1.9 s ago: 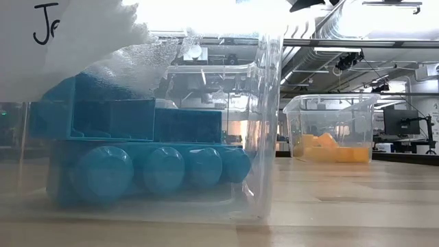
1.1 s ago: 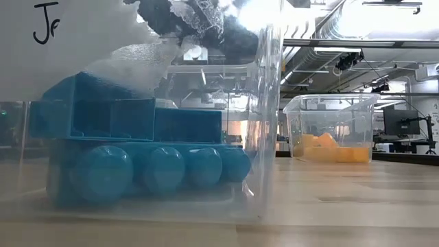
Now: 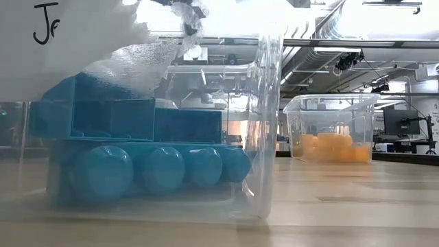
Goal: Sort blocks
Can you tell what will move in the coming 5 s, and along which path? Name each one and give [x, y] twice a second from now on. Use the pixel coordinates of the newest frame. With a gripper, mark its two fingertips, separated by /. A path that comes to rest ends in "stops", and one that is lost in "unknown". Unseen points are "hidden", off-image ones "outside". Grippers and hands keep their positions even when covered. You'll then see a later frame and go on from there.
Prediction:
robot's left gripper: [222, 7]/outside [39, 51]/[42, 33] outside outside outside outside outside outside outside outside outside
robot's right gripper: outside outside outside outside outside outside outside outside/[276, 1] outside/[277, 4] stops

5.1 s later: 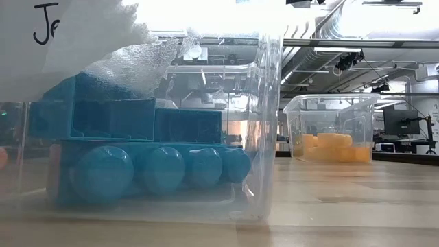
robot's right gripper: outside/[278, 5] outside/[278, 5] outside/[278, 6] outside/[278, 6] outside/[280, 10] outside/[280, 10] outside/[280, 10] outside/[280, 10] outside/[280, 10] outside/[280, 12] [261, 7]/[273, 19]

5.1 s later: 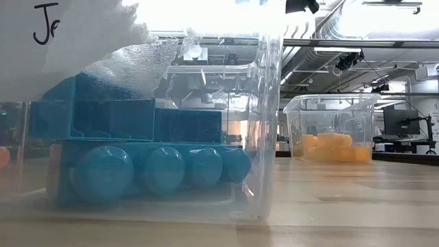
red toy block: [3, 158] [5, 158] hidden hidden hidden hidden hidden hidden hidden [136, 70] hidden
robot's left gripper: outside outside outside outside outside outside outside outside outside [40, 87]/[40, 75] [186, 53]/[190, 44]
robot's right gripper: [260, 5]/[272, 18] [260, 5]/[272, 17] [260, 5]/[272, 17] [260, 4]/[271, 17] [260, 4]/[271, 17] [261, 6]/[272, 19] [262, 8]/[274, 21] [262, 8]/[274, 21] [262, 8]/[274, 21] [261, 5]/[272, 18] outside

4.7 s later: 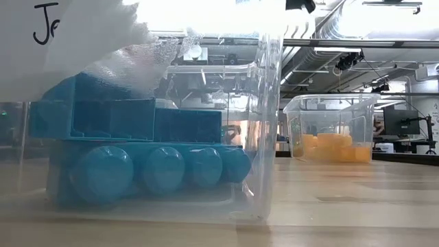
robot's left gripper: [119, 62]/[123, 51] [176, 62]/[182, 59] [136, 84]/[144, 83] [165, 53]/[174, 41] [166, 16]/outside [139, 18]/[139, 18] [128, 30]/[128, 30] [128, 34]/[128, 34] [128, 35]/[128, 35] [118, 18]/[118, 17] [116, 31]/[116, 31]
robot's right gripper: outside/[269, 14] outside outside outside outside outside outside outside [335, 3]/[335, 3] [343, 40]/[343, 40] [341, 67]/[341, 67]

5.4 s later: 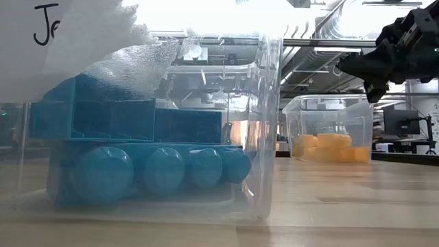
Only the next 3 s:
robot's left gripper: [113, 52]/[113, 52] [108, 47]/[108, 47] stops

